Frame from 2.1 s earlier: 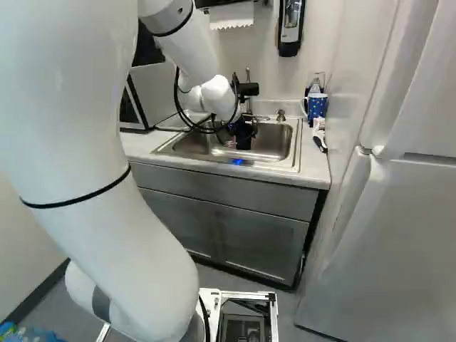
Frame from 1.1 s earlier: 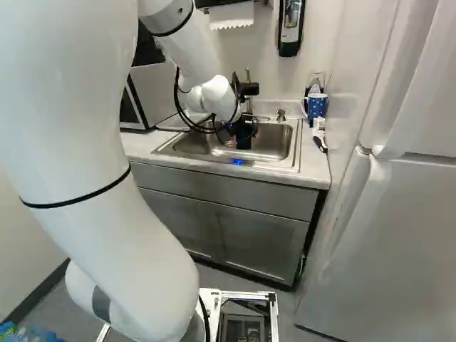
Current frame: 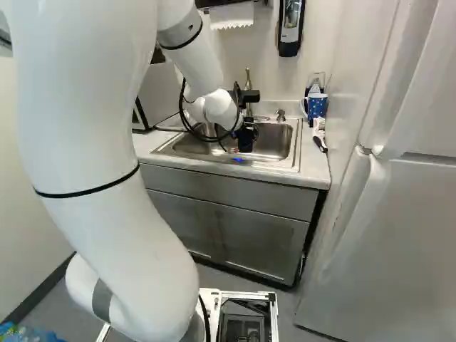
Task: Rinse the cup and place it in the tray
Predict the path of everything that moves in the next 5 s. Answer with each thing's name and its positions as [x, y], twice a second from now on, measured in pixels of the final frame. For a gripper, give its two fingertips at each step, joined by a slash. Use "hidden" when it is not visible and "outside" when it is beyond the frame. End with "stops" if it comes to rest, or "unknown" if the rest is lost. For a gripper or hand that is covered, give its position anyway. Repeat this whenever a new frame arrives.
dark blue cup: [246, 138] [246, 134] [246, 134] [246, 134] [246, 134] [246, 134] [246, 134] [246, 134] [245, 134] [240, 133] [229, 130]
black robot gripper: [237, 132]/[255, 133] [237, 128]/[255, 130] [237, 128]/[255, 130] [237, 128]/[255, 130] [237, 128]/[255, 130] [237, 128]/[255, 130] [237, 128]/[255, 130] [237, 128]/[255, 130] [237, 128]/[254, 130] [232, 128]/[249, 129] [221, 125]/[238, 126]

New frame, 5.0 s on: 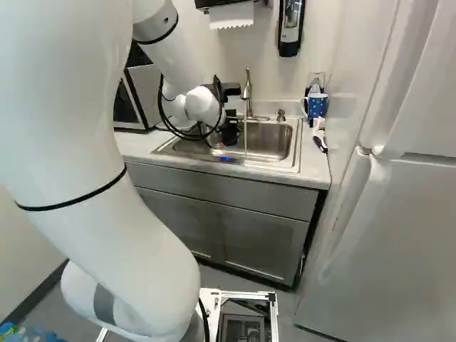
dark blue cup: [229, 130] [224, 123] [222, 116] [218, 107] [215, 102] [212, 100] stops
black robot gripper: [221, 125]/[238, 126] [215, 118]/[234, 118] [213, 110]/[232, 110] [209, 101]/[228, 102] [205, 95]/[224, 95] [203, 93]/[222, 93] [201, 91]/[220, 91] [200, 89]/[218, 90] [202, 87]/[219, 93] [205, 87]/[220, 97] [208, 86]/[219, 101]

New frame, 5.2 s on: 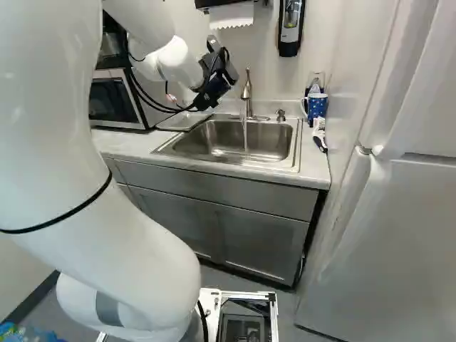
black robot gripper: [209, 86]/[218, 102] [213, 86]/[217, 103] [216, 86]/[217, 104] [219, 88]/[214, 106] [219, 89]/[213, 106] [219, 88]/[214, 106] [217, 87]/[215, 105] [216, 86]/[217, 104] [213, 86]/[218, 103] [209, 86]/[218, 101] [206, 86]/[219, 100]

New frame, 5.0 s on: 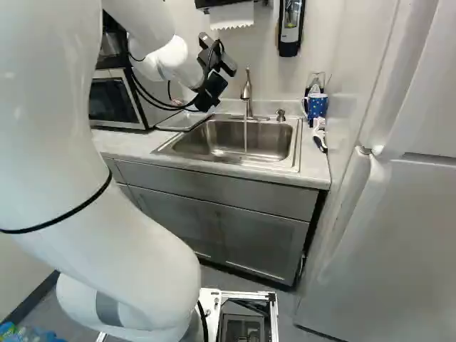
dark blue cup: [210, 98] [209, 97] [208, 97] [207, 96] [205, 95] [198, 93] [191, 94] [185, 99] [185, 105] [184, 110] [183, 110]
black robot gripper: [206, 86]/[219, 100] [203, 87]/[219, 96] [201, 88]/[219, 93] [199, 89]/[217, 91] [196, 89]/[214, 89] [189, 86]/[207, 86] [181, 88]/[200, 88] [176, 95]/[195, 95] [175, 102]/[194, 102] [174, 106]/[195, 106] [167, 105]/[201, 106]

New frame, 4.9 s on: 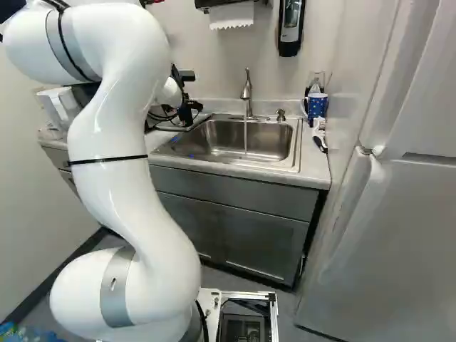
black robot gripper: [167, 106]/[201, 107] [166, 100]/[200, 101] [165, 93]/[199, 94] [164, 86]/[199, 87] [170, 77]/[205, 79] [177, 69]/[212, 71] [185, 59]/[221, 61] [195, 51]/[231, 53] [203, 49]/[239, 51] [210, 51]/[245, 53] [215, 53]/[249, 55]

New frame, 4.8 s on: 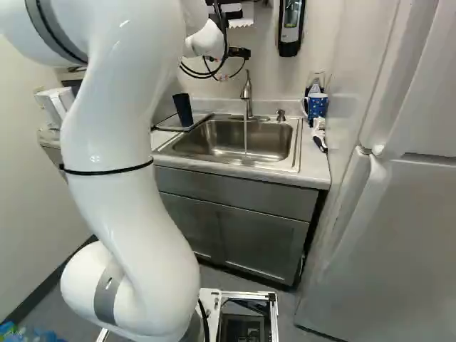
black robot gripper: [214, 53]/[249, 55] [216, 53]/[250, 55] [217, 55]/[250, 57] [218, 58]/[250, 60] [218, 61]/[250, 64] [217, 64]/[249, 67] [214, 67]/[247, 70] [211, 66]/[244, 68] [206, 65]/[240, 68] [199, 69]/[235, 71] [194, 78]/[232, 80]

